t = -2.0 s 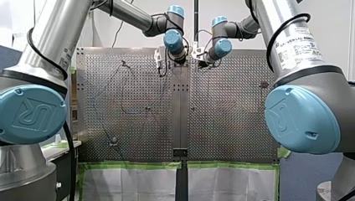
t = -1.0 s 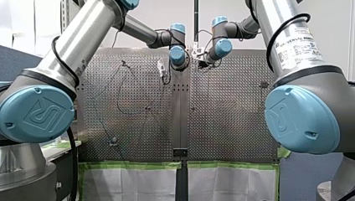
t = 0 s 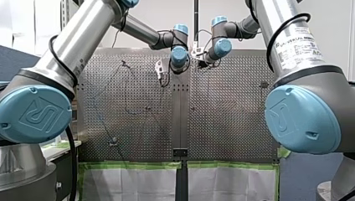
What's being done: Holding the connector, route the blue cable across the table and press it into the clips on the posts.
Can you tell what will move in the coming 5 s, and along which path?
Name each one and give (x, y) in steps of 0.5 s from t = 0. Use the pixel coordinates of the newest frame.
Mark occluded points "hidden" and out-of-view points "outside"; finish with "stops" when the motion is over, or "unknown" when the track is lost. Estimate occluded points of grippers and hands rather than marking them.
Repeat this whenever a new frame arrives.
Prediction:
thin blue cable with connector: (136, 94) (138, 94) (139, 95) (142, 95) (145, 96) (148, 97) (151, 98) (153, 98) (154, 98) stops
robot's left gripper: (178, 69) (179, 71) (180, 79) (181, 94) (184, 109) (183, 117) (185, 113) (183, 107) (185, 111) (184, 110) (183, 108)
robot's right gripper: (200, 65) (199, 73) (202, 79) (204, 89) (205, 99) (208, 107) (211, 105) (214, 108) (216, 106) (220, 107) (223, 101)

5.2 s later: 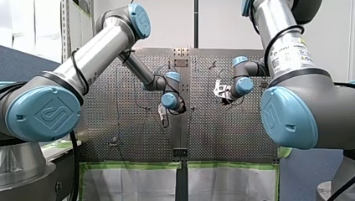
robot's left gripper: (184, 108) (184, 108) (185, 105) (197, 100) (212, 108) (212, 107) (210, 107) (210, 105) (211, 109) (210, 107) (207, 97)
robot's right gripper: (224, 101) (224, 102) (224, 103) (227, 103) (228, 100) (228, 100) (228, 100) (227, 99) (227, 99) (227, 99) (228, 87)

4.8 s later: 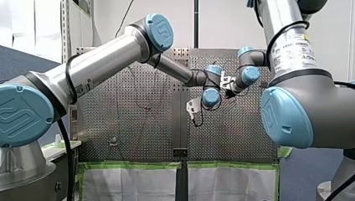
robot's left gripper: (208, 103) (209, 89) (212, 79) (210, 71) (206, 69) (204, 73) (203, 70) (205, 73) (206, 72) (209, 67) (201, 59)
robot's right gripper: (227, 94) (227, 78) (226, 68) (226, 59) (228, 61) stops

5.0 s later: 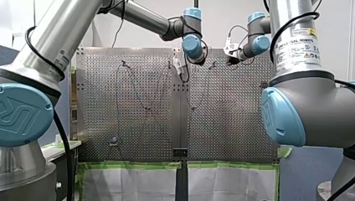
robot's left gripper: (201, 59) (196, 50) (199, 40) (204, 52) (205, 76) (202, 101) (195, 127) (180, 141) (169, 134) (162, 130) (162, 130)

